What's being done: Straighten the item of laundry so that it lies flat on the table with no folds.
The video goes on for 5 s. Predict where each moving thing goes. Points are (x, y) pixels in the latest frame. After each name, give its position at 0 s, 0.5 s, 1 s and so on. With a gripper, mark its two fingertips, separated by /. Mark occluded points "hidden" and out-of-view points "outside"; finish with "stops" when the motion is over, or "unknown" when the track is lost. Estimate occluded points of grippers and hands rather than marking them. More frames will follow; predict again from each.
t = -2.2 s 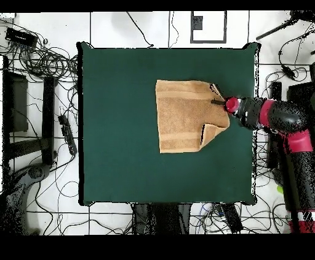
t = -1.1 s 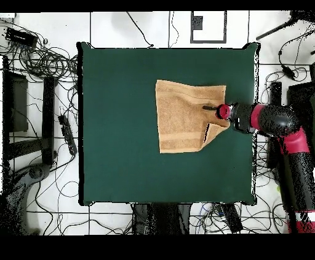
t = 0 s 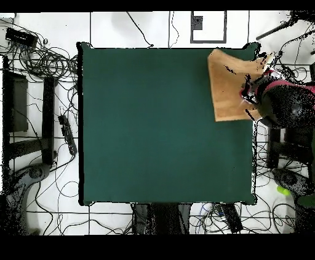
tan towel: (239, 89) (239, 71) (216, 79) stops
gripper: (246, 86)/(256, 78) (245, 69)/(255, 58) (230, 67)/(241, 57) (215, 78)/(228, 72) (220, 81)/(232, 76) (216, 87)/(226, 82) (192, 98)/(200, 92) (177, 107)/(185, 103) (194, 109)/(201, 105) (204, 99)/(207, 92) (206, 85)/(211, 79)

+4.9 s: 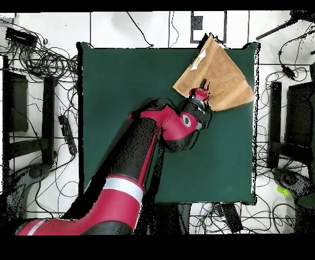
gripper: (203, 88)/(207, 81) (219, 80)/(226, 74) (232, 86)/(240, 81) (227, 89)/(236, 86) (223, 91)/(233, 90) (214, 94)/(224, 93) (203, 93)/(212, 93) (197, 96)/(207, 97) (196, 98)/(205, 99) (195, 100)/(204, 101) (192, 101)/(201, 101)

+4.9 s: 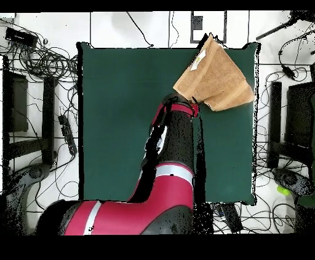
gripper: (193, 101)/(202, 101) (185, 104)/(193, 103) (184, 104)/(192, 103) (183, 105)/(190, 103) (187, 106)/(192, 102) (195, 101)/(198, 95) (202, 89)/(205, 84) (213, 78)/(213, 78) (221, 81)/(221, 81) (221, 90)/(228, 89) (217, 97)/(226, 98)

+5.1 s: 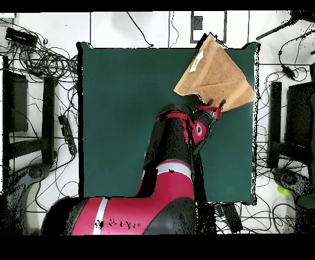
tan towel: (215, 78) (215, 78) (215, 78) (215, 78) (215, 78) (216, 77) (216, 78) (214, 80) (209, 83) (203, 87) (197, 94)
gripper: (214, 99)/(223, 100) (197, 103)/(205, 104) (190, 103)/(198, 104) (194, 98)/(202, 98) (197, 93)/(205, 92) (204, 89)/(204, 89) (210, 91)/(210, 91) (201, 101)/(201, 101) (195, 105)/(195, 105) (188, 109)/(188, 109) (182, 119)/(182, 119)

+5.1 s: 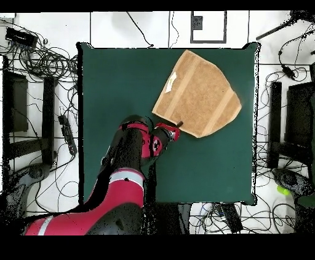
tan towel: (196, 96) (190, 105) (184, 113) (177, 120) stops
gripper: (181, 121)/(181, 121) (174, 130)/(174, 130) (166, 138)/(166, 138) (157, 143)/(157, 143) (152, 143)/(159, 146) (140, 146)/(147, 150) (126, 148)/(133, 154) (136, 147)/(143, 153) (174, 137)/(183, 143) (197, 130)/(207, 133) (192, 132)/(201, 133)

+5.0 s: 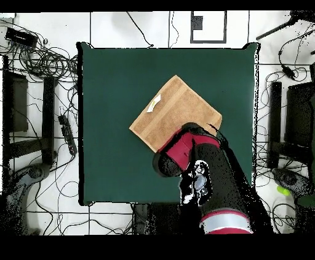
gripper: (190, 132)/(200, 134) (191, 130)/(200, 130) (177, 114)/(187, 114) (180, 104)/(190, 105) (204, 117)/(214, 118) (204, 120)/(213, 120) (204, 120)/(213, 120) (203, 118)/(212, 117) (200, 111)/(209, 111) (197, 108)/(206, 108) (196, 106)/(205, 107)

